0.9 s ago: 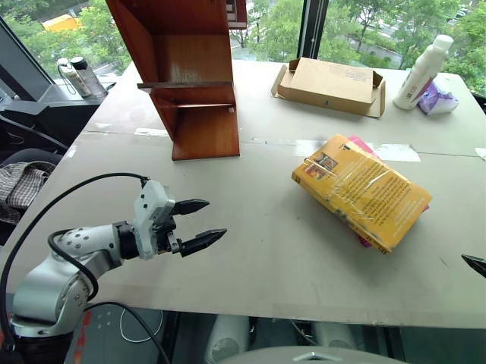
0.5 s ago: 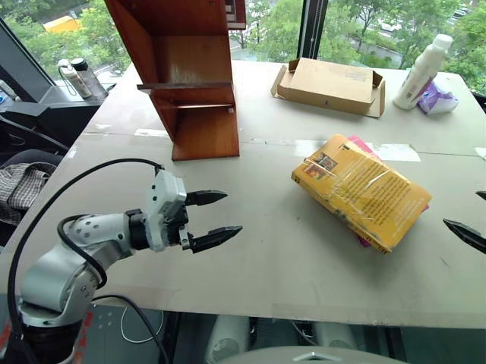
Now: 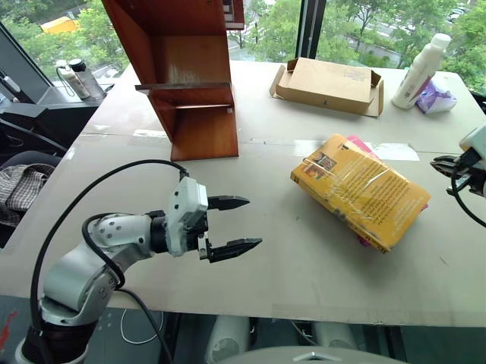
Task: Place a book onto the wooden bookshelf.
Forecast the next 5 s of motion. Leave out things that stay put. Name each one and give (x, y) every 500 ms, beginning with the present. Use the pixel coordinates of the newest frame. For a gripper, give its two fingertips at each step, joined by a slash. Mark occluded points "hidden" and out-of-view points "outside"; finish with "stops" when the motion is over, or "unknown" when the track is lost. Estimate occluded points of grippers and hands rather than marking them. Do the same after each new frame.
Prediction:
yellow book: (361, 191) (344, 195) (327, 199) (310, 203) (304, 206) (303, 206) (303, 206) (287, 197) (260, 181) (231, 85) (195, 13)
pink book: (369, 190) (353, 193) (336, 197) (320, 202) stops
left gripper: (250, 201)/(263, 240) (250, 206)/(264, 244) (250, 211)/(266, 249) (242, 217)/(257, 246) (224, 221)/(236, 229) (248, 231)/(247, 236) (276, 217)/(271, 226) (275, 205)/(268, 213) (250, 202)/(244, 202) (215, 115)/(206, 109) (199, 7)/(191, 13)
right gripper: (430, 163)/(434, 158) (398, 173)/(403, 168) (365, 182)/(371, 177) (360, 190)/(367, 177) (402, 195)/(412, 162) (405, 191)/(403, 148) (397, 204)/(388, 157) (394, 201)/(385, 154) (386, 187)/(383, 143) (404, 129)/(418, 92) (411, 118)/(428, 87)

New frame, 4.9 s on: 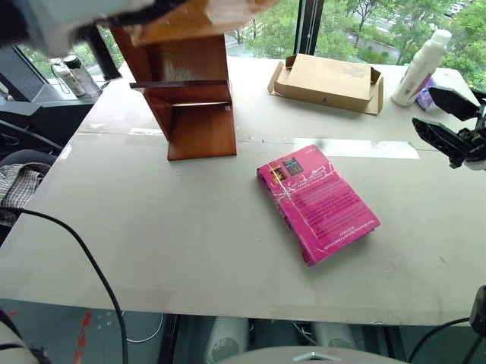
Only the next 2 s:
yellow book: (196, 3) (190, 52) (190, 59) (190, 66) (194, 71)
left gripper: (199, 0)/(190, 0) (199, 35)/(196, 67) (197, 45)/(203, 84) (195, 56)/(211, 101) (229, 69)/(254, 118)
right gripper: (412, 118)/(428, 88) (407, 116)/(425, 85) (413, 120)/(431, 86) (419, 123)/(437, 88) (424, 125)/(443, 90)

